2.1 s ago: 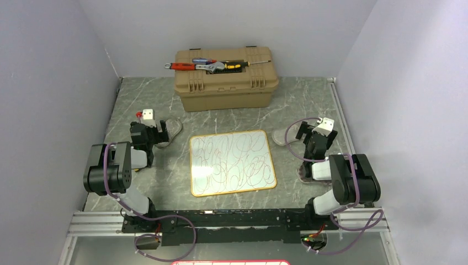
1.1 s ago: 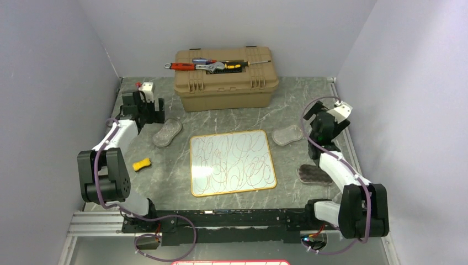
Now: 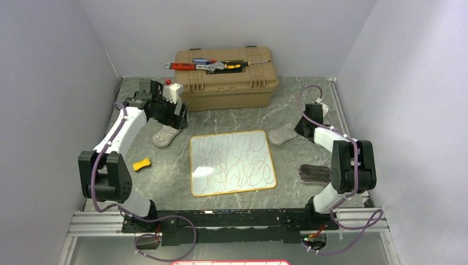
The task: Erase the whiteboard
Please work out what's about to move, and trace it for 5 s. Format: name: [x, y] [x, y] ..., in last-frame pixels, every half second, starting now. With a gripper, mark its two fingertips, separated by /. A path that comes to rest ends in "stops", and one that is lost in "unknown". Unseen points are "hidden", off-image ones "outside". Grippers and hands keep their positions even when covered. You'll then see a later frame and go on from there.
light grey scrubbing pad: [284, 134] [253, 117] [215, 145] [198, 152] [208, 139] [219, 126] hidden [242, 137] [283, 159] [290, 173] [290, 180]
dark grey scrubbing pad: [316, 174] [316, 174] [316, 174] [316, 174] [316, 174] [316, 174] [316, 174] [316, 174] [316, 174] [324, 179] [324, 179]
robot's left gripper: [171, 120]/[187, 126] [178, 108]/[190, 122] [182, 123]/[189, 143] [189, 135]/[191, 145] [188, 128]/[188, 128] [189, 112]/[189, 112] [189, 113]/[189, 115] [187, 121]/[194, 143] [177, 150]/[185, 165] [175, 152]/[181, 166] [185, 142]/[191, 155]
robot's right gripper: [298, 129]/[299, 130] [265, 106]/[265, 106] [216, 128]/[216, 128] [203, 133]/[203, 133] [197, 127]/[211, 118] [186, 117]/[199, 119] [188, 114]/[189, 114] [232, 131]/[232, 131] [274, 161]/[274, 161] [277, 174]/[277, 174] [274, 180]/[274, 180]

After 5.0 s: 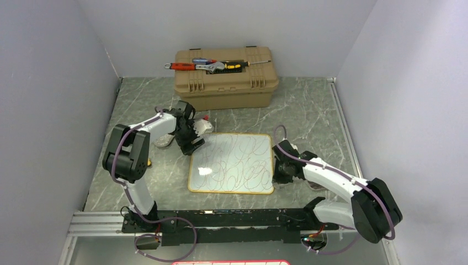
yellow-framed whiteboard: [231, 163] [233, 164] [233, 164] [233, 164] [233, 164] [233, 164] [233, 164] [232, 165] [230, 170] [228, 172] [227, 173]
light grey scrubbing pad: [290, 181] [284, 177] [277, 163] [264, 157] [244, 149] [242, 147] [244, 145] [261, 145] [254, 145] [273, 156] [278, 164]
robot's left gripper: [185, 141]/[191, 154] [195, 135]/[202, 146] [190, 144]/[198, 155] [195, 145]/[199, 149] [198, 145]/[199, 146] stops
robot's right gripper: [274, 181]/[274, 181] [271, 173]/[271, 173] [263, 161]/[263, 161] [256, 157]/[256, 158] [233, 148]/[233, 149] [245, 143]/[245, 144] [239, 141]/[239, 141] [241, 132]/[242, 132] [248, 137]/[248, 138] [261, 141]/[261, 141] [267, 158]/[268, 159]

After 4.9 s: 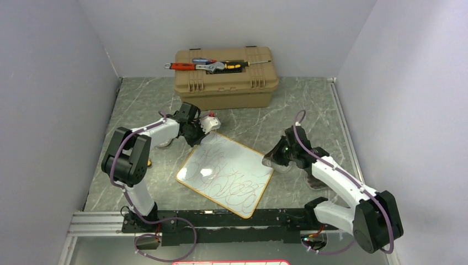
light grey scrubbing pad: [278, 163] [278, 166] [273, 164] [256, 153] [243, 147] [235, 143] [246, 151] [229, 141] [235, 146] [234, 149] [241, 158]
robot's right gripper: [267, 156]/[267, 156] [266, 166]/[266, 166] [258, 160]/[259, 160] [234, 140]/[234, 140] [243, 146]/[243, 146] [223, 139]/[223, 139] [229, 141]/[229, 141] [224, 141]/[224, 141] [212, 132]/[212, 132] [234, 153]/[234, 153] [206, 147]/[206, 147]

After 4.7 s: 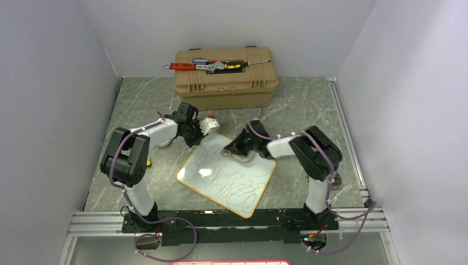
light grey scrubbing pad: [239, 154] [243, 162] [224, 156] [258, 179] [255, 179] [251, 179] [231, 171] [261, 170] [273, 181] [278, 184] [281, 173]
robot's left gripper: [198, 144]/[198, 144] [198, 145]/[198, 145] [198, 145]/[198, 145] [197, 146]/[197, 146] [197, 147]/[197, 147] [196, 148]/[196, 148] [196, 148]/[196, 148] [196, 148]/[196, 148] [196, 149]/[196, 149] [180, 151]/[182, 155] [182, 169]/[184, 175]
robot's right gripper: [226, 150]/[226, 150] [231, 160]/[231, 160] [209, 154]/[209, 154] [243, 174]/[243, 174] [206, 166]/[206, 167] [249, 185]/[249, 185] [215, 168]/[215, 168] [249, 163]/[249, 163] [261, 176]/[261, 177] [263, 179]/[263, 179] [267, 165]/[267, 166]

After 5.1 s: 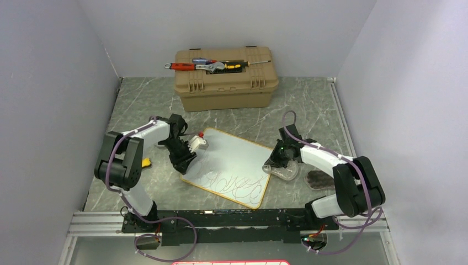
light grey scrubbing pad: [282, 170] [275, 165] [273, 187] [264, 196] [244, 191] [217, 181] [242, 194] [217, 182] [238, 191] [250, 191] [246, 182]
robot's left gripper: [184, 169]/[185, 173] [188, 165]/[189, 167] [190, 151]/[193, 156] [194, 155]/[196, 158] stops
robot's right gripper: [267, 164]/[268, 164] [264, 160]/[264, 160] [266, 190]/[266, 190] [252, 197]/[252, 197] [237, 197]/[237, 197] [196, 182]/[197, 182] [230, 194]/[230, 195] [196, 181]/[196, 181] [242, 194]/[242, 194] [202, 171]/[202, 171] [242, 181]/[242, 181]

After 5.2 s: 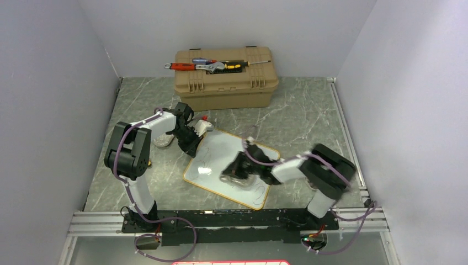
light grey scrubbing pad: [238, 178] [249, 193] [225, 182] [225, 180] [211, 181] [221, 186] [212, 181] [229, 176] [231, 165] [216, 161] [210, 164]
robot's right gripper: [225, 174]/[225, 174] [234, 187]/[234, 187] [211, 181]/[211, 181] [210, 174]/[210, 174] [191, 175]/[191, 175] [206, 182]/[206, 182] [205, 180]/[205, 180] [198, 167]/[198, 167] [229, 161]/[229, 161] [221, 159]/[221, 160] [199, 160]/[199, 160]

